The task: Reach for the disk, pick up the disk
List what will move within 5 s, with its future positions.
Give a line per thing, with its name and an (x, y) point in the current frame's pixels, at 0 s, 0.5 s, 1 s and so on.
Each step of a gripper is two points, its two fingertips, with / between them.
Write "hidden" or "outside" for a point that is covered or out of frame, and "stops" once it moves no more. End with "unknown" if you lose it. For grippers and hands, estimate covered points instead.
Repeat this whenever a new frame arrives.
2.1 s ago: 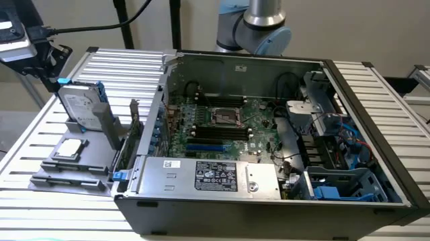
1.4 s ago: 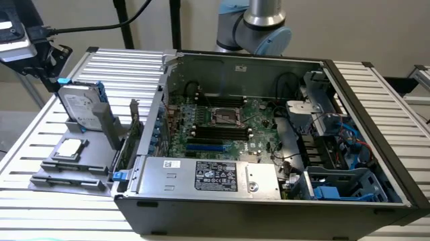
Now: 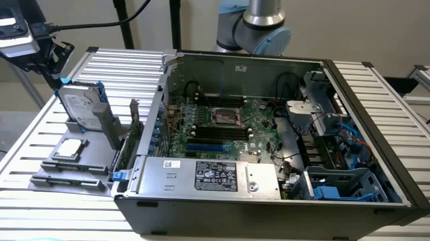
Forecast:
black two-finger gripper: (58, 90)/(60, 90) (57, 85)/(60, 84) (57, 81)/(60, 79) (57, 77)/(60, 76) stops

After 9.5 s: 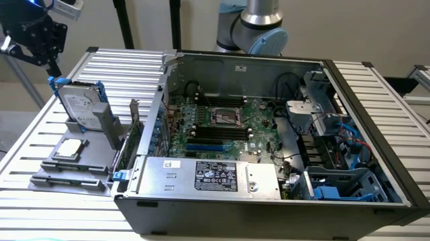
black two-finger gripper: (56, 76)/(59, 74) (58, 76)/(60, 74) (59, 76)/(61, 74) (60, 75)/(62, 73) (60, 75)/(62, 73) (59, 75)/(63, 71) (56, 77)/(65, 70) (54, 79)/(66, 68) (54, 81)/(68, 68) (55, 83)/(69, 69) (56, 86)/(69, 72)

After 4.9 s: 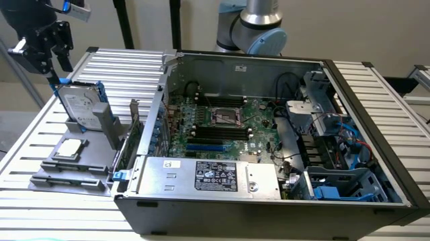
black two-finger gripper: (56, 85)/(69, 71) (57, 88)/(70, 74) (59, 91)/(72, 78) (60, 94)/(73, 81) (62, 97)/(74, 83) (63, 98)/(74, 85) stops

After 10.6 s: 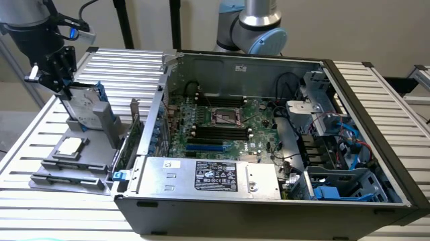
hard drive in blue caddy: (84, 105) (84, 105) (84, 105) (84, 105) (84, 104) (83, 102) (82, 99) (80, 94) (79, 87) (77, 79) (76, 70)
black two-finger gripper: (67, 100)/(73, 94) (67, 100)/(73, 94) (67, 100)/(73, 94) (67, 100)/(73, 94) (66, 99)/(72, 93) (65, 97)/(70, 91) (63, 93)/(68, 87) (60, 88)/(66, 82) (58, 80)/(63, 74) (55, 72)/(60, 66) (52, 63)/(58, 57)

